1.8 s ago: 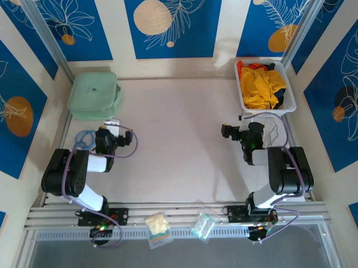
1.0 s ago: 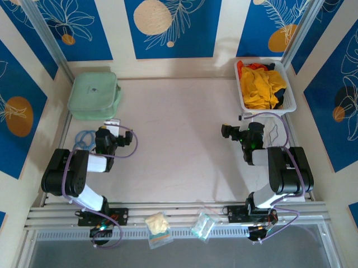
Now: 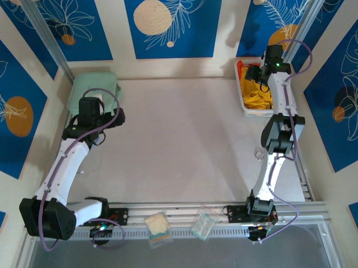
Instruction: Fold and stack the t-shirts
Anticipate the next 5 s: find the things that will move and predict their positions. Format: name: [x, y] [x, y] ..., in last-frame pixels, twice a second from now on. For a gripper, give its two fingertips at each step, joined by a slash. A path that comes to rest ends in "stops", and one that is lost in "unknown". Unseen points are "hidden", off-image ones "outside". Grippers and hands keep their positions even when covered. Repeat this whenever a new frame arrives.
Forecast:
yellow t-shirt: [261, 88] [261, 88] [260, 85] [248, 85] [202, 98] [187, 121] [171, 143] [177, 154] stops
robot's left gripper: [99, 118]/[119, 114] [102, 124]/[123, 119] [102, 122]/[123, 118] [101, 117]/[122, 112] [90, 118]/[113, 113] [58, 123]/[86, 116] [68, 125]/[95, 120] [98, 142]/[121, 140] [117, 168]/[131, 164] [123, 176]/[132, 170] [123, 176]/[136, 167]
robot's right gripper: [250, 77]/[263, 81] [250, 89]/[257, 92] [253, 86]/[253, 86] [234, 45]/[234, 45] [176, 60]/[176, 60] [113, 95]/[113, 95] [178, 94]/[178, 94] [220, 135]/[230, 136] [166, 131]/[179, 124] [133, 142]/[141, 135] [133, 144]/[139, 141]

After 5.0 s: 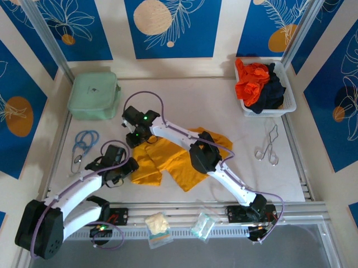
yellow t-shirt: [178, 154] [178, 152] [179, 150] [178, 153] [176, 156] [175, 156] [178, 154] [181, 149] [182, 144] stops
robot's left gripper: [123, 176]/[136, 167] [126, 175]/[132, 172] [136, 165]/[136, 165] [132, 153]/[132, 153] [114, 149]/[129, 148] [132, 153]/[148, 153] [146, 165]/[152, 164] [152, 160]/[153, 160] [144, 148]/[158, 149] [119, 164]/[132, 162] [122, 184]/[132, 178]
robot's right gripper: [133, 144]/[139, 141] [138, 140]/[138, 140] [160, 116]/[160, 116] [193, 87]/[193, 87] [190, 105]/[199, 103] [170, 135]/[182, 134] [176, 134]/[176, 134] [192, 96]/[192, 96] [197, 101]/[210, 98] [184, 160]/[198, 158] [163, 187]/[176, 182]

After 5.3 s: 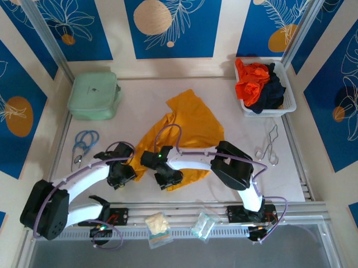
yellow t-shirt: [181, 143] [179, 141] [182, 138] [185, 136] [187, 136] [189, 137] [189, 137] [193, 137] [197, 137] [201, 137] [203, 144]
robot's left gripper: [122, 185]/[132, 178] [125, 182]/[125, 182] [117, 141]/[118, 141] [100, 144]/[100, 144] [103, 142]/[112, 141] [120, 163]/[132, 160] [133, 162]/[134, 161] [134, 158]/[134, 158] [136, 144]/[137, 144] [158, 151]/[159, 151] [171, 170]/[186, 180]
robot's right gripper: [168, 186]/[175, 183] [184, 178]/[184, 178] [221, 166]/[221, 166] [240, 156]/[240, 156] [234, 156]/[248, 158] [187, 131]/[202, 131] [152, 126]/[164, 126] [156, 131]/[161, 132] [160, 122]/[160, 122] [193, 113]/[193, 113] [219, 147]/[227, 149]

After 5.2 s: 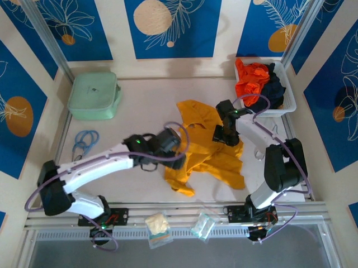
yellow t-shirt: [204, 146] [204, 146] [204, 146] [197, 146] [189, 143] [184, 138] [182, 134] [183, 134] [183, 134] [187, 135] [190, 137]
robot's left gripper: [162, 152]/[180, 159] [163, 147]/[173, 147] [173, 145]/[176, 145] [165, 132]/[166, 132] [148, 124]/[149, 125] [111, 92]/[111, 91] [109, 92]/[128, 90] [115, 132]/[124, 132] [119, 136]/[125, 136] [116, 164]/[122, 164] [114, 176]/[120, 174]
robot's right gripper: [218, 141]/[227, 144] [220, 144]/[226, 146] [224, 152]/[228, 153] [220, 153]/[223, 155] [216, 157]/[218, 157] [224, 155]/[224, 156] [227, 157]/[228, 157] [226, 145]/[227, 146] [219, 135]/[219, 135] [205, 117]/[205, 117] [206, 113]/[206, 113]

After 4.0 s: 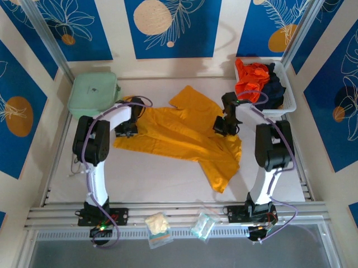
yellow t-shirt: [183, 134] [187, 135] [190, 137] [193, 138] [194, 139] [194, 140] [194, 143] stops
robot's left gripper: [119, 136]/[125, 136] [116, 164]/[122, 164] [114, 176]/[120, 175] [115, 179]/[121, 177] [127, 148]/[135, 146] [136, 149]/[142, 148] [130, 164]/[136, 162] [130, 171]/[136, 168] [128, 178]/[142, 172] [131, 129]/[143, 125] [137, 113]/[149, 109]
robot's right gripper: [219, 135]/[219, 135] [205, 117]/[205, 117] [206, 113]/[206, 113] [221, 118]/[221, 118] [208, 108]/[208, 108] [186, 112]/[186, 112] [188, 109]/[188, 109] [195, 104]/[195, 104] [193, 107]/[193, 107] [190, 110]/[190, 110] [186, 128]/[186, 128]

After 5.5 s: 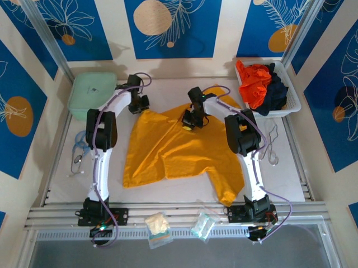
yellow t-shirt: [194, 145] [191, 143] [190, 143] [191, 144] [193, 144] [193, 144] [192, 144] [187, 142] [185, 142] [185, 142] [183, 135]
robot's left gripper: [146, 110]/[147, 110] [131, 105]/[140, 103] [131, 110]/[146, 109] [141, 133]/[154, 132] [161, 137]/[175, 134] [140, 127]/[142, 127] [138, 123]/[139, 123] [124, 110]/[126, 110] [128, 103]/[137, 98] [140, 111]/[152, 107] [138, 149]/[150, 146]
robot's right gripper: [186, 129]/[186, 129] [185, 129]/[186, 129] [185, 128]/[185, 129] [185, 129]/[185, 129] [187, 129]/[187, 130] [188, 130]/[188, 130] [188, 130]/[188, 130] [187, 130]/[187, 130] [184, 131]/[184, 131] [209, 130]/[209, 130] [220, 159]/[220, 160]

